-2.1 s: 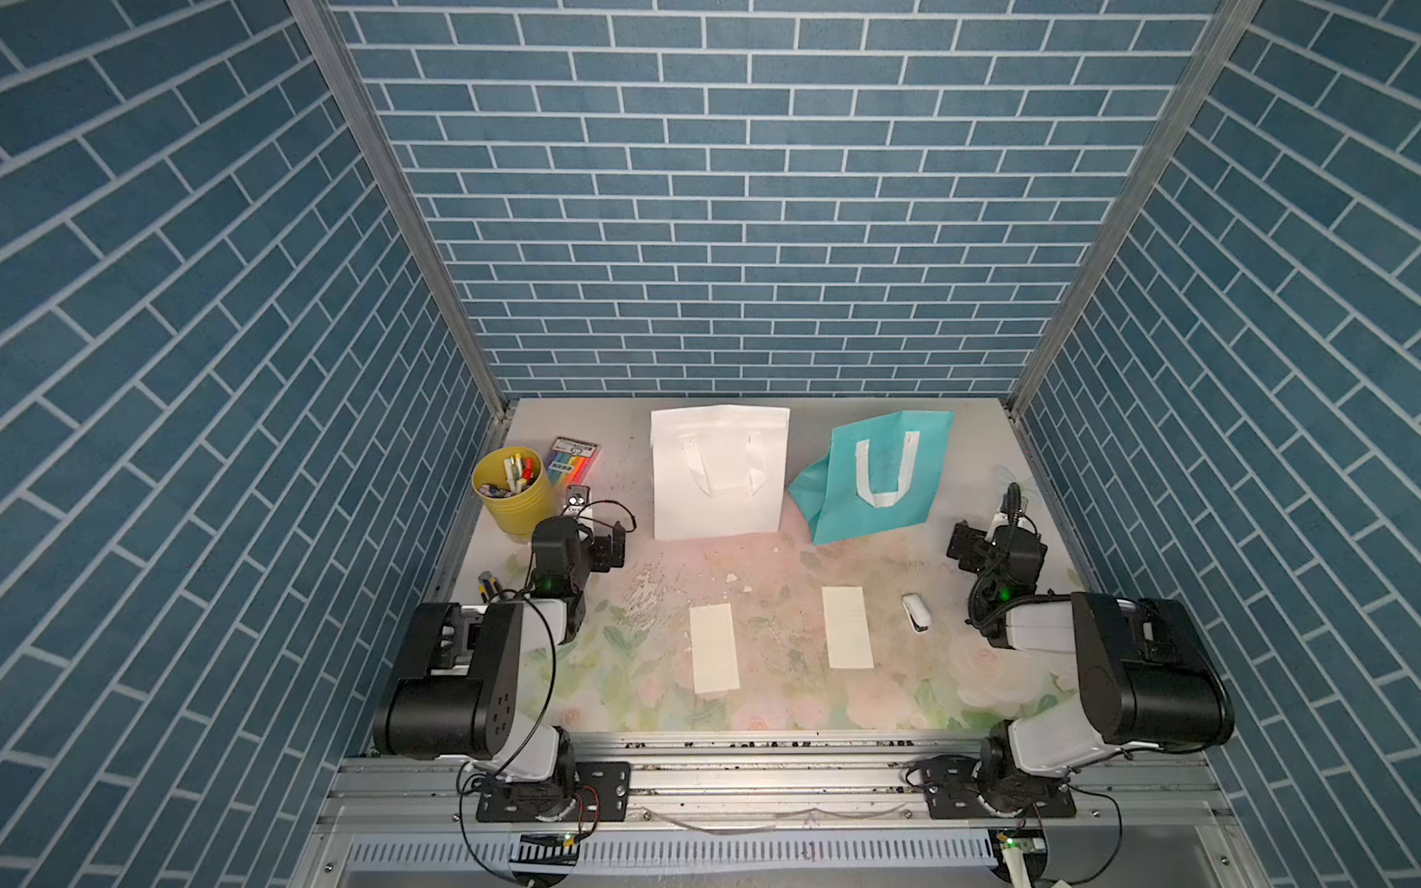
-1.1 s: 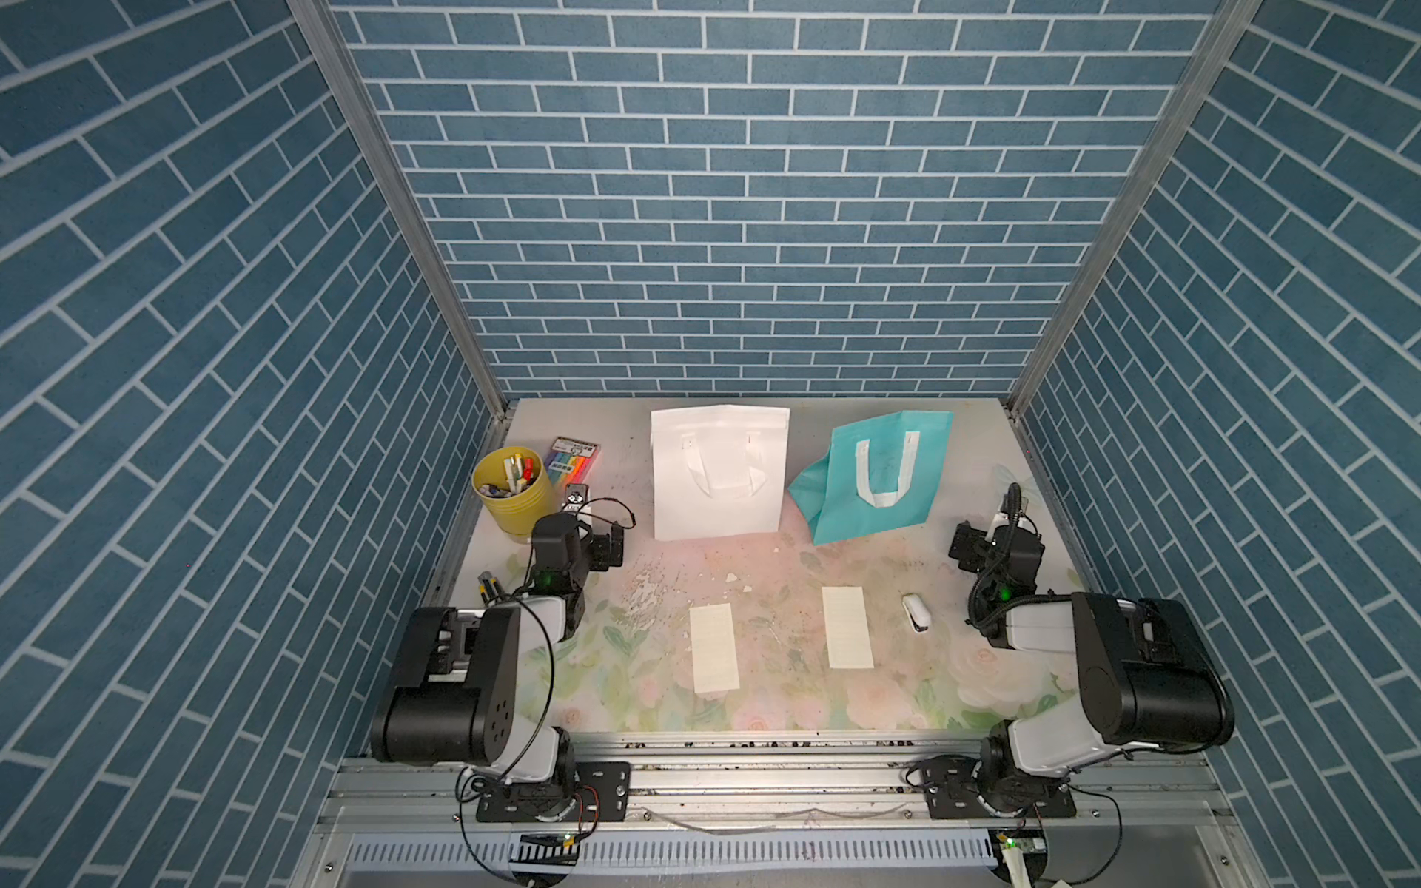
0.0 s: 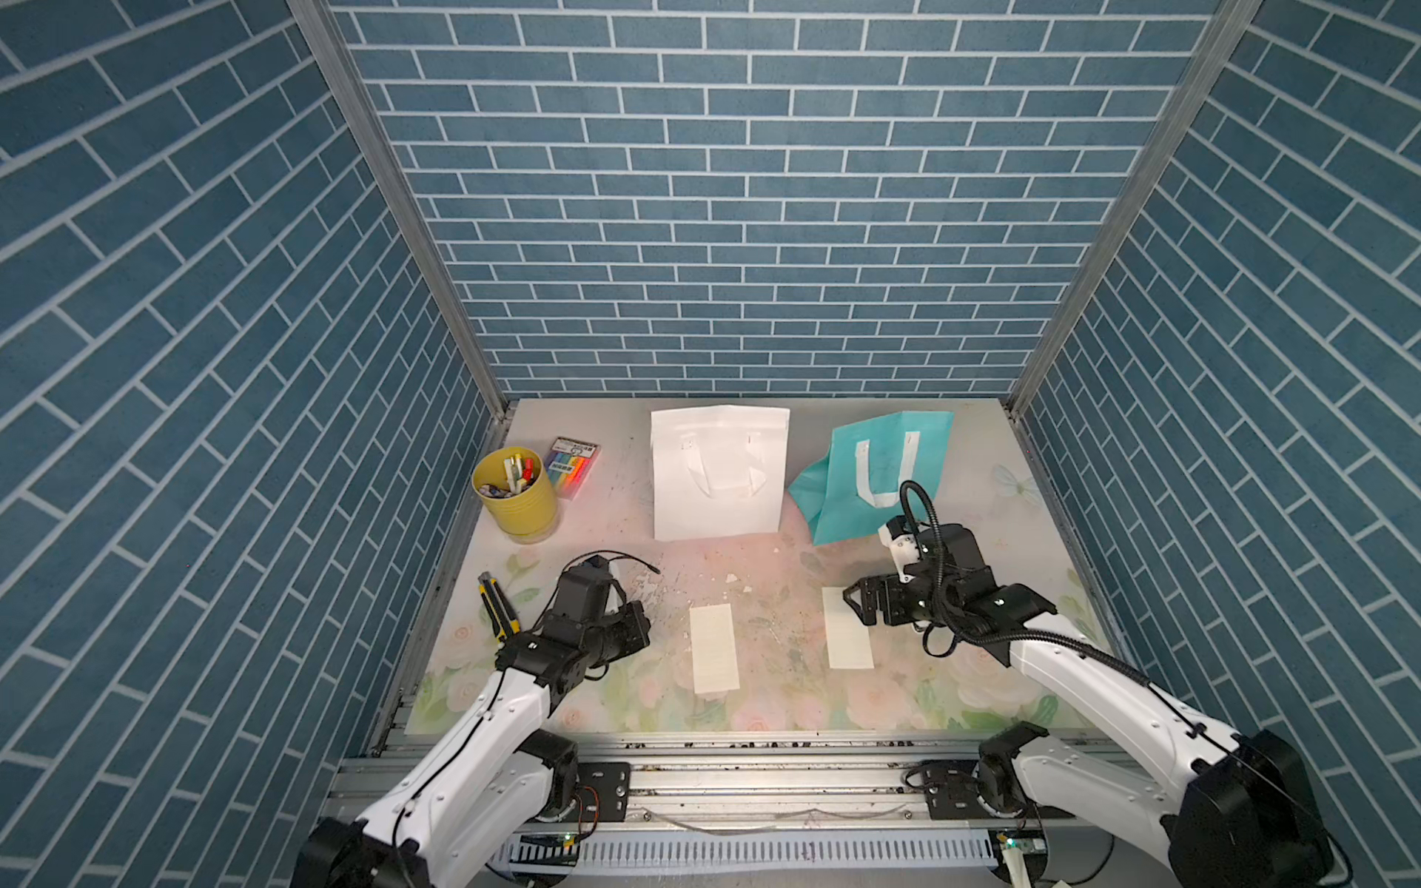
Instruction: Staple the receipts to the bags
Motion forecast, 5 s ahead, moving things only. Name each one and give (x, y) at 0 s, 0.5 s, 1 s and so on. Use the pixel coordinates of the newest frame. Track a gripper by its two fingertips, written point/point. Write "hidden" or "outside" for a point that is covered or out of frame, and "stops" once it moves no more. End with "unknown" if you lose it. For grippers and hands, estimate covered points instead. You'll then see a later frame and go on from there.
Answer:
cream paper receipt: (713, 648) (713, 648) (713, 648) (713, 648) (715, 647) (728, 641) (735, 639) (745, 635) (757, 628) stops
robot's left gripper: (648, 625)/(649, 624) (691, 630)/(692, 630) (716, 612)/(717, 612) (724, 588)/(725, 588) (678, 666)/(679, 666) (712, 638)/(712, 638) (712, 621)/(713, 621) (708, 663)/(708, 663) (718, 652)/(719, 652) (726, 646)/(726, 646) (738, 641)/(739, 641)
robot's right gripper: (845, 594)/(890, 587) (814, 610)/(856, 601) (810, 605)/(853, 599) (809, 610)/(851, 605) (808, 615)/(850, 611) (804, 618)/(845, 614) (786, 602)/(824, 599) (754, 592)/(787, 588) (755, 594)/(787, 591) (764, 599)/(798, 596) (756, 601)/(786, 601)

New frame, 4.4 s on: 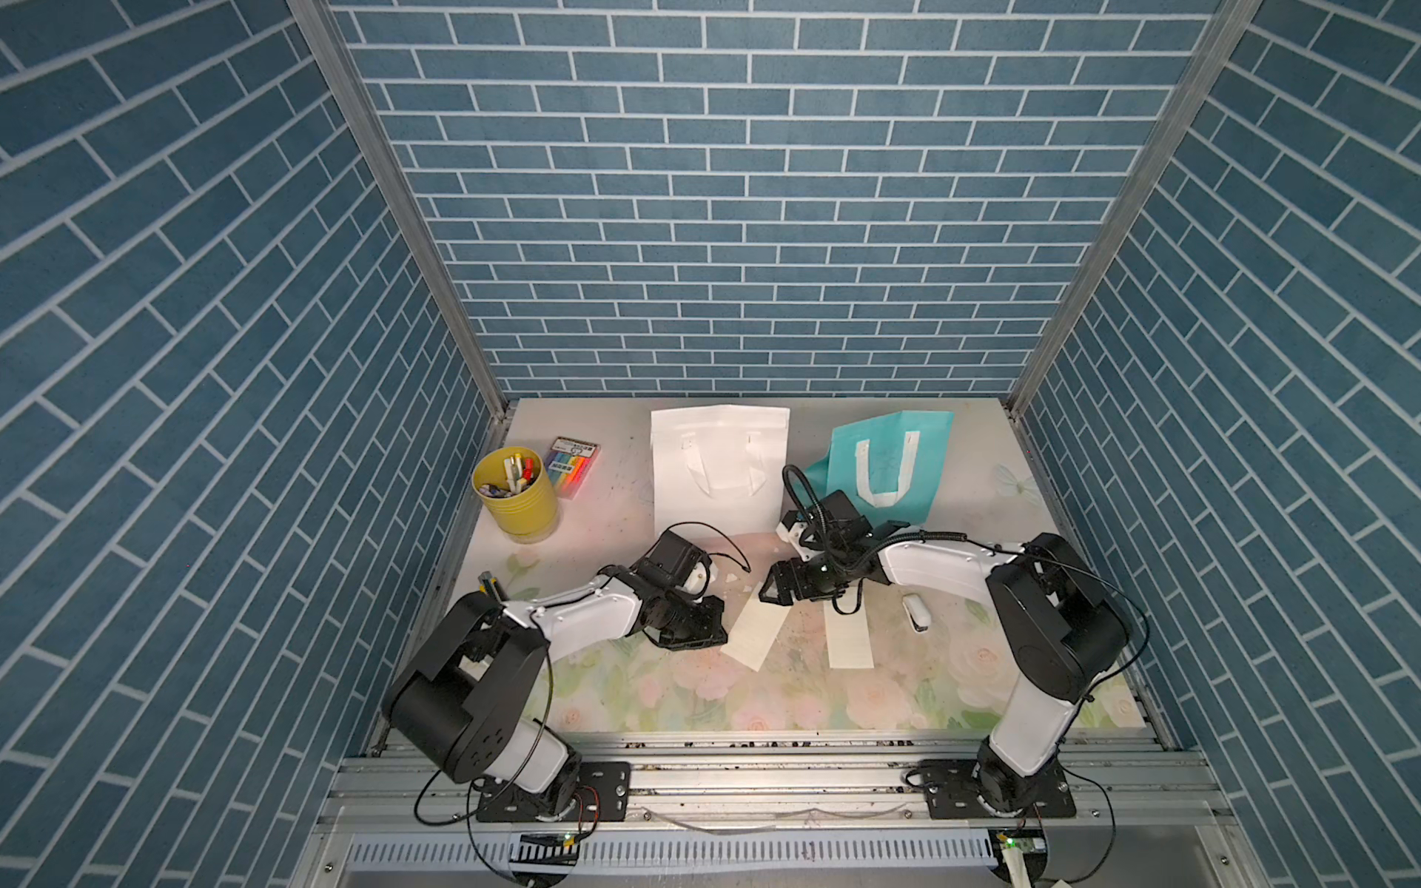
cream paper receipt: (757, 628) (755, 627) (752, 627) (751, 626) (754, 622) (764, 591) (764, 526) (748, 460) (713, 446) (699, 451) (697, 453)
robot's left gripper: (726, 641)/(726, 641) (737, 641)/(737, 641) (741, 641)/(741, 641) (741, 641)/(742, 641) (741, 639)/(741, 639) (690, 507)/(706, 507) (635, 416)/(669, 430) (668, 431)/(683, 447) (678, 445)/(688, 462) (682, 451)/(685, 456) (683, 455)/(683, 456)
robot's right gripper: (764, 599)/(797, 595) (760, 601)/(791, 600) (747, 606)/(774, 609) (751, 615)/(767, 621) (760, 613)/(764, 614) (769, 579)/(769, 579) (771, 511)/(772, 511) (752, 450)/(752, 450) (712, 437)/(712, 437) (697, 442)/(698, 442) (702, 453)/(721, 442)

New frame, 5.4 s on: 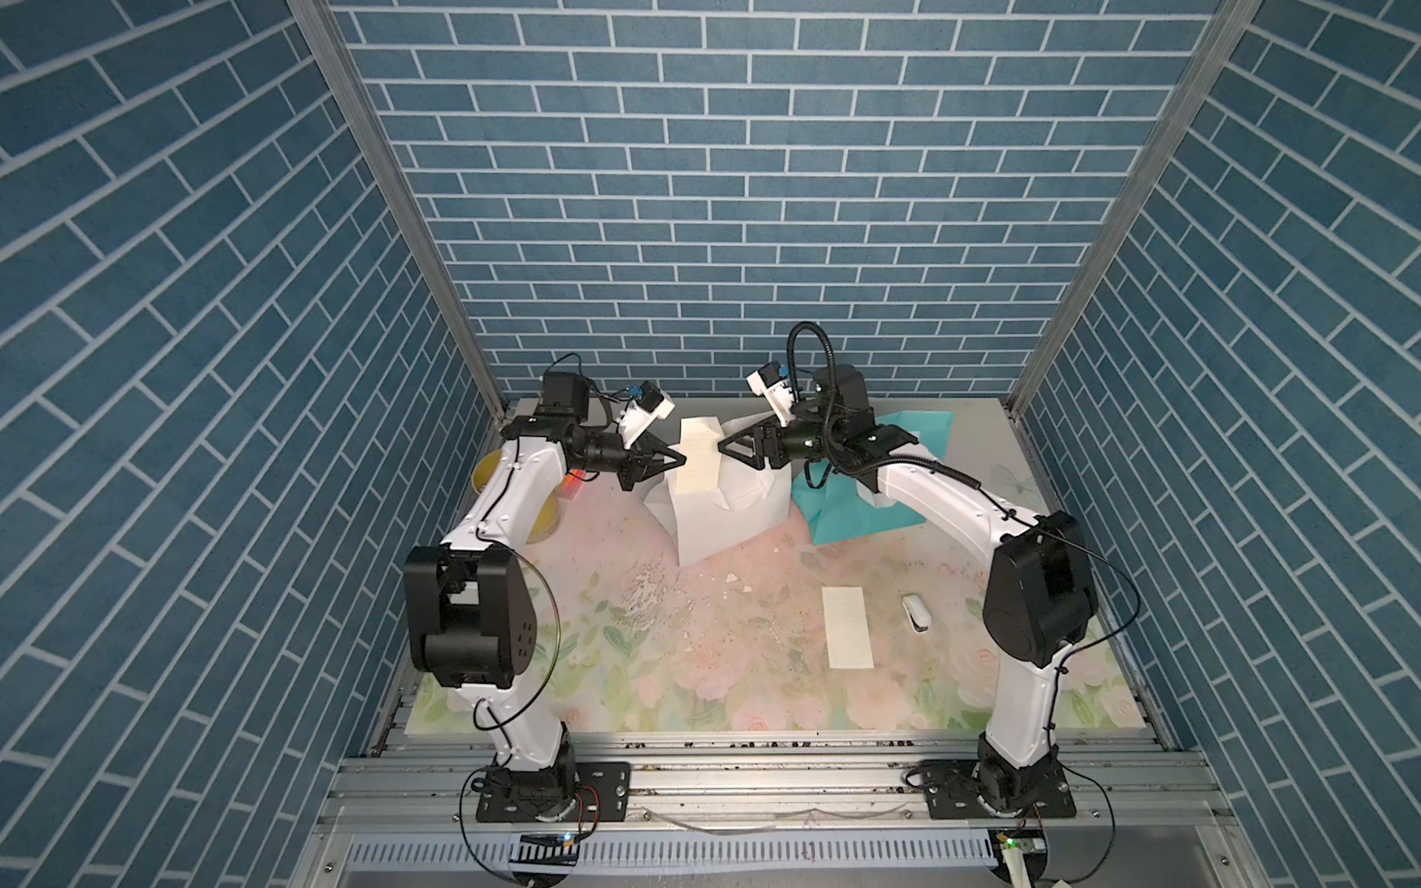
robot's right gripper: (719, 446)/(734, 438) (708, 441)/(712, 439) (712, 450)/(712, 450) (716, 466)/(716, 466) (709, 463)/(709, 462) (706, 465)/(706, 464) (703, 460)/(703, 460) (704, 462)/(704, 462) (705, 458)/(705, 458) (720, 485)/(732, 480) (844, 539)/(878, 531)

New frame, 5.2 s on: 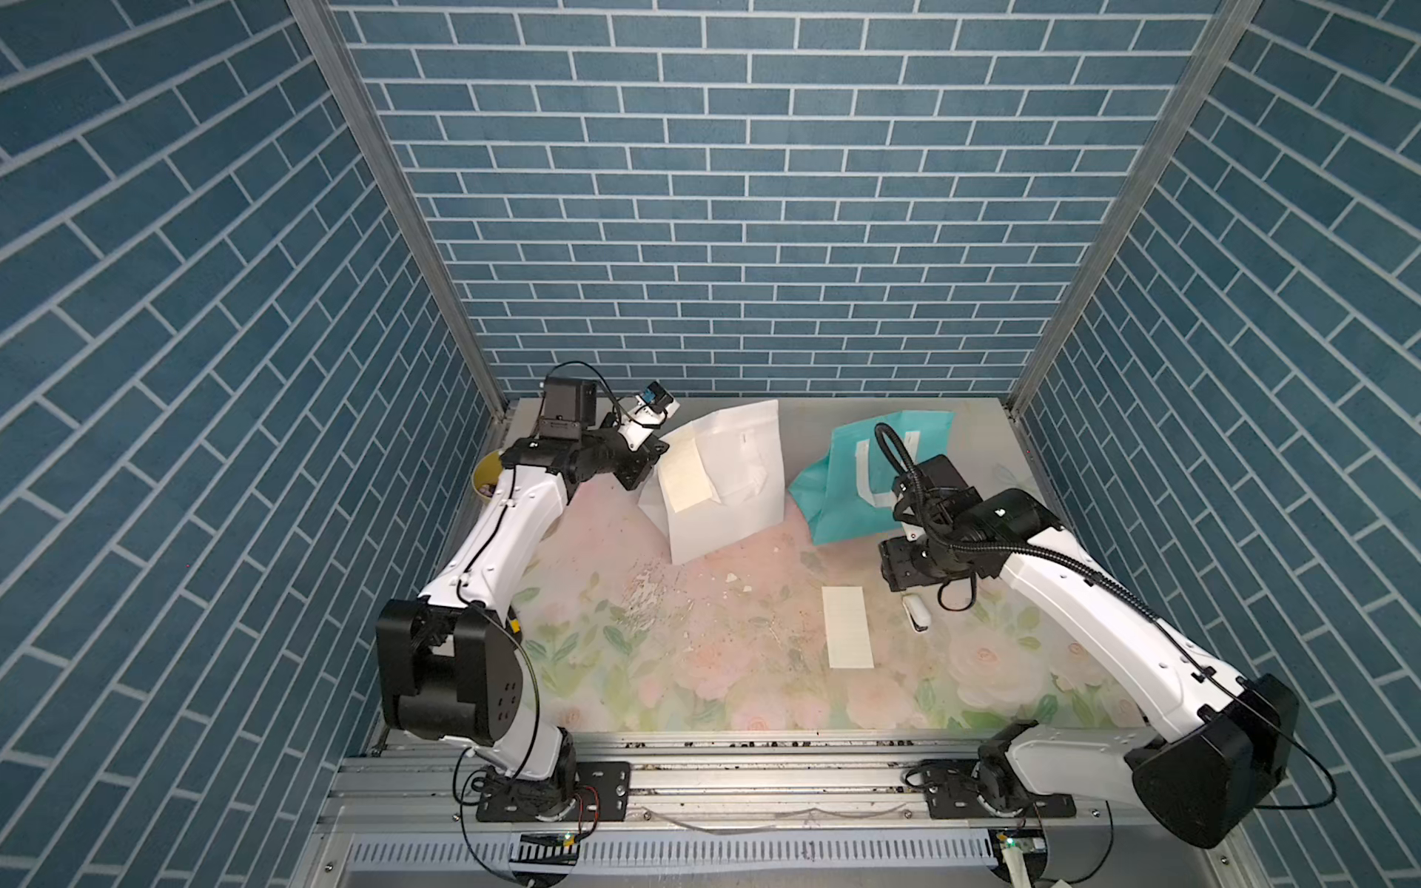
small white stapler: (917, 610) (917, 610) (917, 610) (916, 603) (876, 542) (781, 423) (716, 411) (703, 418) (698, 421) stops
robot's right gripper: (885, 572)/(926, 565) (905, 603)/(942, 602) (896, 601)/(925, 599) (908, 603)/(919, 602) (873, 519)/(885, 517) (770, 408)/(781, 404) (707, 393)/(718, 389) (693, 404)/(703, 399) (689, 408)/(699, 403) stops

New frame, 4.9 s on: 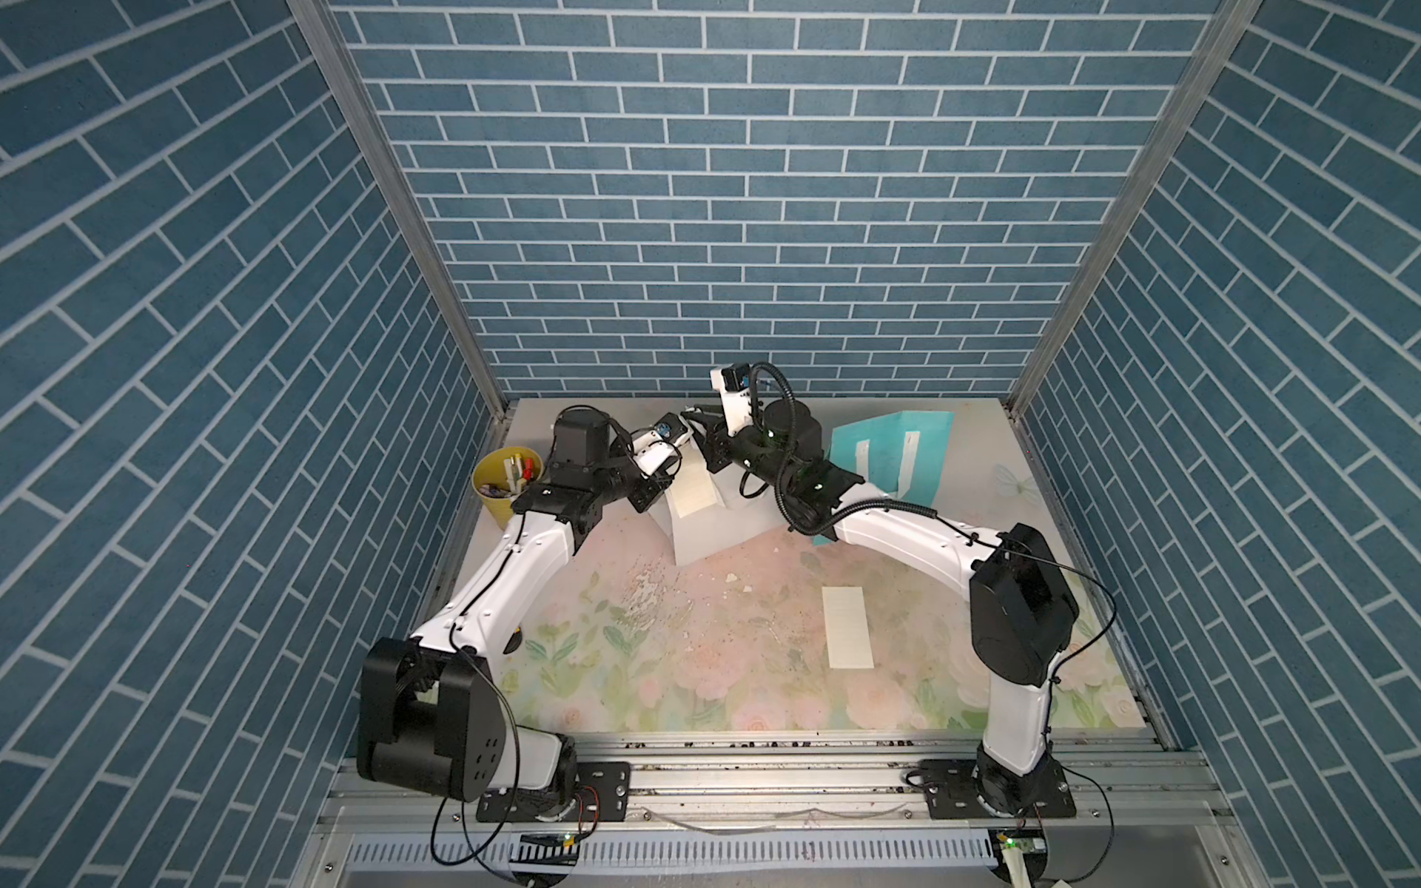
small white stapler: (693, 426) (693, 430) (693, 434) (693, 440) stops
robot's right gripper: (681, 414)/(691, 409) (679, 417)/(688, 412) (679, 422)/(691, 416) (681, 428)/(702, 417) (730, 418)/(758, 379) (726, 462)/(725, 413) (709, 465)/(703, 418) (693, 479)/(684, 439) (694, 471)/(688, 444) (693, 459)/(691, 448) (706, 462)/(706, 426)

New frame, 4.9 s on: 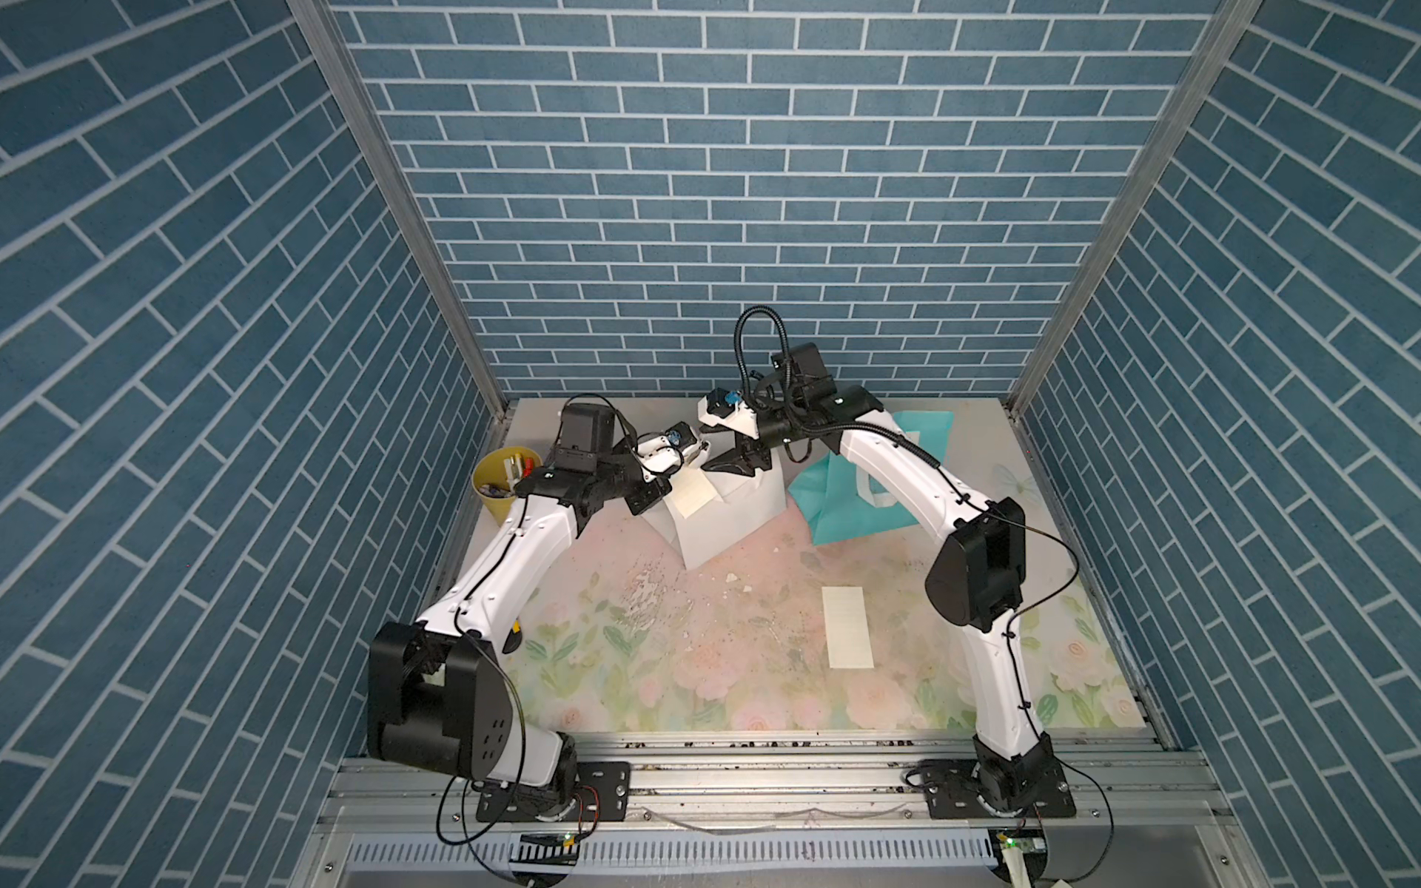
cream paper receipt: (690, 482) (690, 482) (690, 480) (690, 480) (692, 474) (681, 467) (672, 455) stops
small white stapler: (695, 451) (695, 449) (695, 447) (699, 442) (759, 390) (884, 501) (927, 606) (928, 619) (924, 619) hidden hidden
robot's left gripper: (677, 467)/(677, 469) (677, 465)/(677, 467) (677, 464)/(678, 465) (675, 462)/(676, 464) (677, 457)/(678, 459) (675, 446)/(675, 448) (645, 419)/(652, 429) (630, 386)/(659, 416) (633, 405)/(672, 435) (713, 530)/(747, 561) (746, 576)/(773, 597)
robot's right gripper: (703, 466)/(702, 431) (722, 439)/(739, 410) (696, 450)/(714, 430) (696, 446)/(703, 439) (760, 383)/(768, 377) (887, 501)/(899, 497) (931, 609)/(945, 610) (924, 619)/(936, 620) (912, 598)/(936, 599) (884, 628)/(903, 629) (858, 649)/(868, 651)

